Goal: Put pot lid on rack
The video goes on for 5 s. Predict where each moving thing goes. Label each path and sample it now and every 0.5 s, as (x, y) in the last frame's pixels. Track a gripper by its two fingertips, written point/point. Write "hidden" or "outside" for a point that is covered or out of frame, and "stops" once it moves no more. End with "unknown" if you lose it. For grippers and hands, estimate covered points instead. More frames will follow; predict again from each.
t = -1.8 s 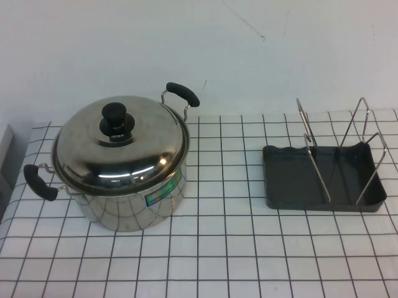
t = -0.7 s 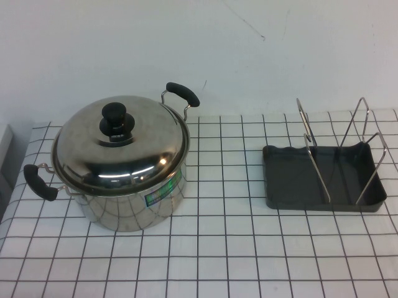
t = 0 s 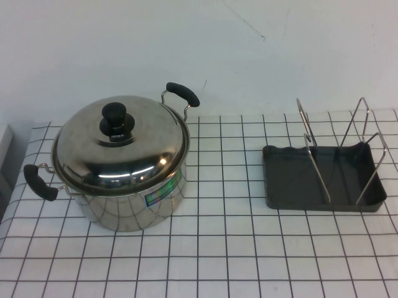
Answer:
steel pot lid with black knob: (119, 143) (119, 143) (119, 143) (119, 143) (119, 143) (119, 143) (120, 143) (129, 137) (170, 102) (251, 118) (336, 126)
robot's left gripper: outside outside outside (1, 197)/(1, 197) (25, 91)/(28, 92) (82, 77)/(112, 85) (108, 105)/(137, 116) (118, 102)/(135, 108) (138, 35)/(156, 47) (223, 44)/(239, 56) outside/(367, 11)

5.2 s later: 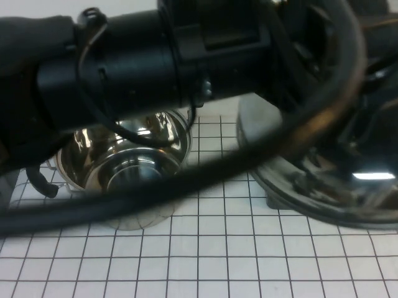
steel pot lid with black knob: (364, 118) (387, 183) (393, 192) hidden (372, 64) (355, 90) (336, 112) (337, 127) (340, 131) stops
robot's left gripper: outside outside outside outside (220, 238)/(220, 238) (176, 288)/(176, 288) (178, 294)/(178, 294) (183, 293)/(183, 293) outside outside outside
robot's right gripper: outside outside outside outside (362, 44)/(368, 43) (331, 99)/(336, 98) (311, 121)/(317, 119) (306, 122)/(319, 121) (310, 128)/(333, 125) (359, 116)/(374, 118) outside

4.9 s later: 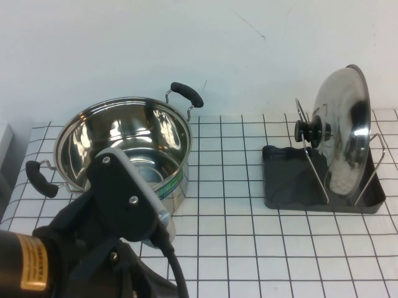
robot's left gripper: outside (61, 225)/(61, 225) (4, 226)/(5, 227) (41, 278)/(41, 278) (42, 277)/(42, 277) (27, 285)/(27, 285) outside outside stops

